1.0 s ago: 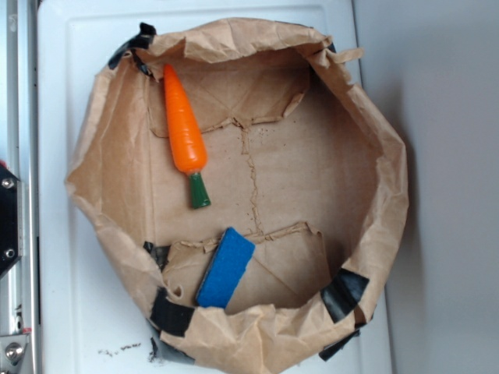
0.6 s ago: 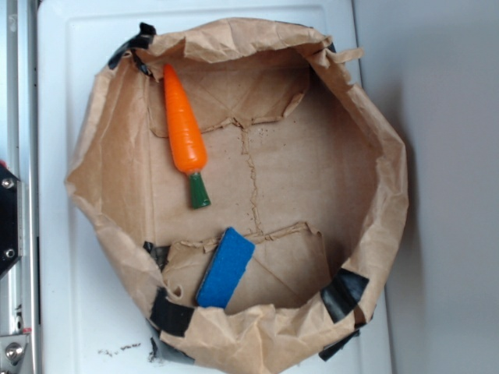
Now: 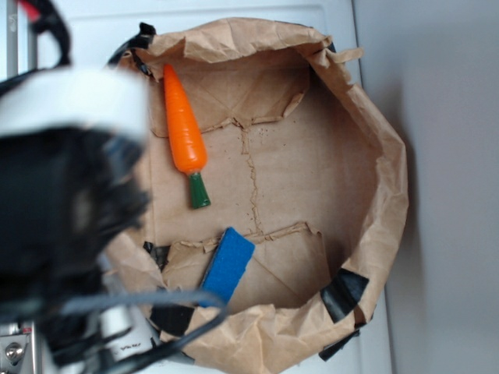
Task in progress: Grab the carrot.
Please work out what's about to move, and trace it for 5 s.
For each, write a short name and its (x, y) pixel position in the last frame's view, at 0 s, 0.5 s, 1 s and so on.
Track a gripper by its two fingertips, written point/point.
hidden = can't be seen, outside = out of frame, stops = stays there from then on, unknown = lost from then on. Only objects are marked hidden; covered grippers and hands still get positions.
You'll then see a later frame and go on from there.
black robot gripper: (129, 183)/(117, 238) (217, 138)/(201, 209) (239, 133)/(222, 205) (270, 136)/(255, 200) (276, 127)/(260, 184) (277, 121)/(260, 173) (286, 132)/(267, 187) (288, 132)/(272, 195) (277, 129)/(261, 199) (257, 112)/(242, 176) (261, 109)/(243, 168)

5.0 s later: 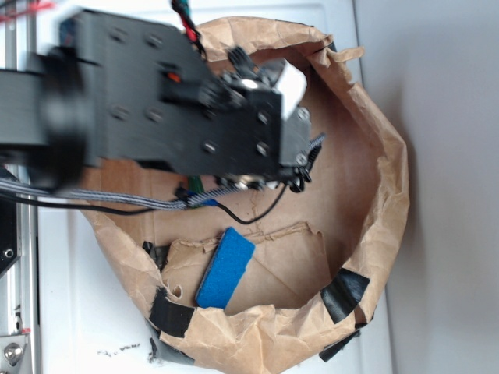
orange toy carrot: (185, 138) (178, 140) (172, 141) (166, 143) (163, 143) (162, 142) (162, 142) (162, 142) (162, 142) (198, 157) (207, 168)
black robot gripper: (261, 109)/(243, 168) (254, 118)/(235, 175) (247, 126)/(228, 182) (239, 135)/(220, 189) (249, 140)/(231, 197) (259, 141)/(241, 201) (248, 125)/(232, 191) (209, 118)/(193, 183) (191, 125)/(176, 185) (206, 138)/(194, 190) (207, 148)/(200, 196)

